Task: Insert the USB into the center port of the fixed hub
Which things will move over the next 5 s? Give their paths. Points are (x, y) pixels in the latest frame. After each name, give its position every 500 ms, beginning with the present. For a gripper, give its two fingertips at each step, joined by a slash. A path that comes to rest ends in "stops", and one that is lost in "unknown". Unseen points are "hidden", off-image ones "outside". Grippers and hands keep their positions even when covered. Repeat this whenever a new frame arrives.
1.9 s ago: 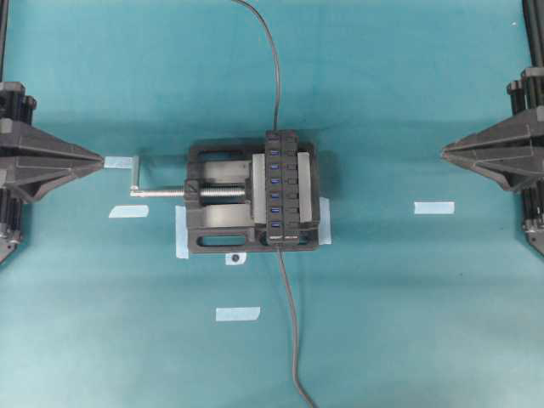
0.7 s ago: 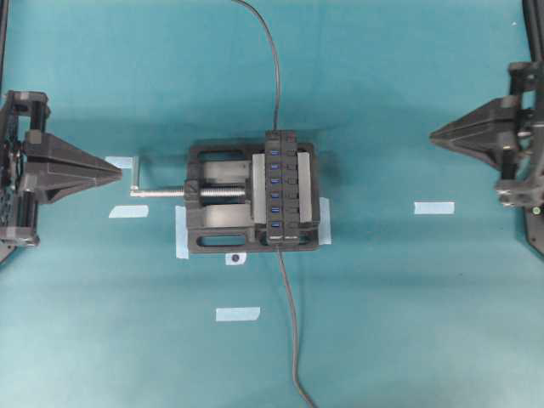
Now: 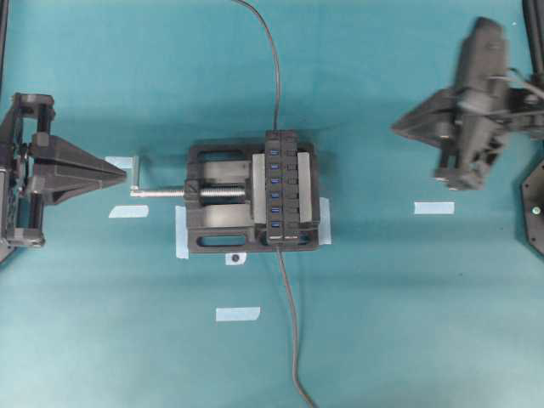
robot's right gripper: (393, 128)/(393, 127) (350, 124)/(351, 123) (317, 124)/(318, 123) (297, 128)/(297, 127) (290, 133)/(290, 132) (287, 134)/(288, 132) (278, 150)/(280, 118) (268, 156)/(271, 116) (268, 143)/(270, 120) (271, 134)/(272, 130) (263, 125)/(264, 121)

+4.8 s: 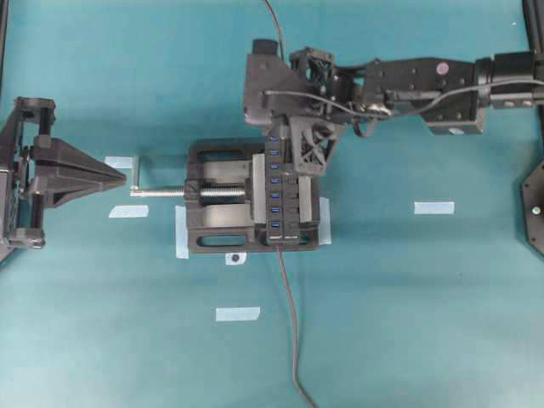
black USB plug with cable: (275, 122) (270, 127) (268, 138) (273, 153) (275, 160) (274, 165) (273, 169) stops
robot's right gripper: (266, 129)/(266, 126) (265, 132)/(266, 129) (262, 144)/(262, 140) (265, 159)/(265, 156) (268, 166)/(268, 162) (266, 169)/(266, 166) (266, 175)/(266, 171) (266, 175)/(266, 172) (269, 175)/(269, 172) stops

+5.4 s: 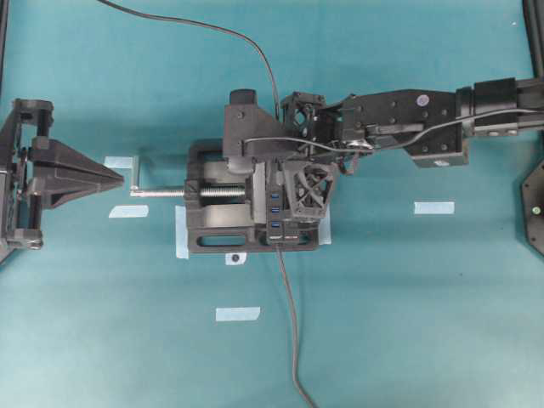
robot's right gripper: (271, 174)/(271, 172) (272, 176)/(272, 173) (274, 177)/(275, 174) (276, 177)/(276, 174) (275, 179)/(275, 171) (277, 193)/(278, 153) (272, 190)/(273, 150) (275, 186)/(278, 143) (291, 180)/(293, 136) (302, 185)/(303, 140) (317, 185)/(319, 139)

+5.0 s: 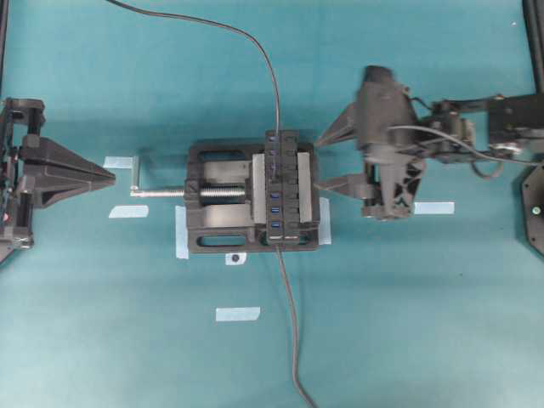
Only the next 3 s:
robot's right gripper: (317, 185)/(318, 140) (323, 187)/(324, 140) (323, 194)/(324, 149) (321, 196)/(322, 151) stops

